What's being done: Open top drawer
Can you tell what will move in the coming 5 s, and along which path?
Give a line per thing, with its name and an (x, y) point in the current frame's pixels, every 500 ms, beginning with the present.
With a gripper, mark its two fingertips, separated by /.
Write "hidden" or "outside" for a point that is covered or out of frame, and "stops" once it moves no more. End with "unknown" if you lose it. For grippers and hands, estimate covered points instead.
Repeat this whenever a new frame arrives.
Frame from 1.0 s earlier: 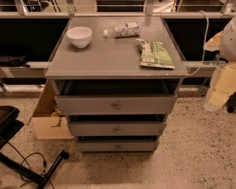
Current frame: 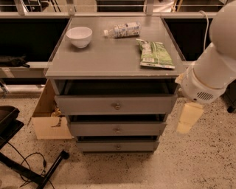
grey top drawer: (117, 81) (117, 81) (117, 81) (117, 81) (117, 81) (117, 81) (117, 81) (117, 83) (117, 84) (117, 87) (117, 88)
robot gripper with yellow fingers: (181, 133)/(176, 81) (156, 142)/(157, 99) (144, 140)/(145, 102) (136, 133)/(138, 99) (128, 127)/(131, 96) (129, 122)/(131, 98) (129, 118)/(131, 100) (130, 112)/(131, 104) (131, 110)/(131, 105) (131, 112)/(132, 107) (132, 114)/(133, 109)

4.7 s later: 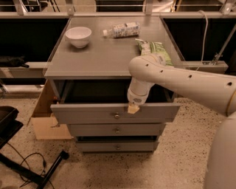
grey top drawer: (117, 87) (117, 89) (117, 90) (117, 92) (117, 94) (117, 95) (117, 96) (117, 96) (117, 99) (117, 103) (117, 110)
robot gripper with yellow fingers: (132, 113)/(132, 108) (133, 115)/(133, 110) (134, 117)/(135, 112) (136, 119)/(136, 114) (138, 121)/(138, 116) (138, 125)/(139, 113) (139, 135)/(140, 103) (139, 137)/(141, 109) (139, 139)/(140, 121) (139, 143)/(139, 135) (139, 151)/(140, 144)

